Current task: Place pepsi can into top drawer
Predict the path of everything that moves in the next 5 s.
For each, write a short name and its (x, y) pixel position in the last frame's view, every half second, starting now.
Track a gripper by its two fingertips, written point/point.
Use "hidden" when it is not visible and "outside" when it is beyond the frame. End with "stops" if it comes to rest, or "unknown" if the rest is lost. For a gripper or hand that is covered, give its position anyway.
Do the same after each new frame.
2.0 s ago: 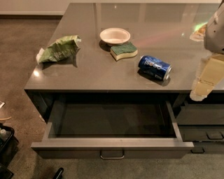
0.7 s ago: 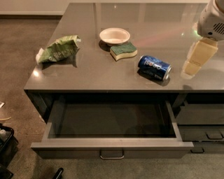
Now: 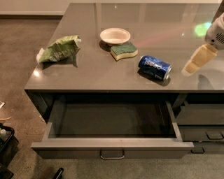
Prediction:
blue pepsi can: (155, 68) (155, 68) (155, 68) (155, 67) (155, 66) (154, 66) (161, 67) (180, 80) (184, 85) (181, 92) (175, 115)
robot gripper with tan fingers: (185, 73)/(185, 65) (165, 76)/(168, 66) (150, 78)/(154, 64) (151, 75)/(155, 64) (153, 72)/(156, 62) (153, 72)/(156, 62) (159, 73)/(163, 63) (176, 86)/(180, 75) (180, 91)/(184, 79) (177, 98)/(181, 87) (172, 121)/(176, 109)

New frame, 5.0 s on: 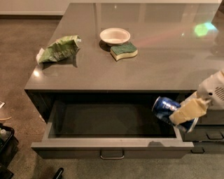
blue pepsi can: (175, 115) (167, 119) (165, 121) (153, 120) (143, 119) (142, 116) stops
robot gripper with tan fingers: (172, 121)/(176, 109) (165, 125)/(169, 113) (162, 127)/(167, 114) (151, 126)/(155, 114) (141, 126)/(146, 113) (140, 123)/(145, 110) (137, 121)/(143, 109) (137, 121)/(143, 109) stops

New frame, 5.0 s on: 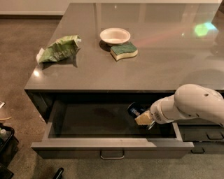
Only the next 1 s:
blue pepsi can: (141, 116) (142, 118) (146, 126)
robot gripper with tan fingers: (137, 122)/(144, 111) (135, 123)/(144, 110) (130, 129)/(143, 108)

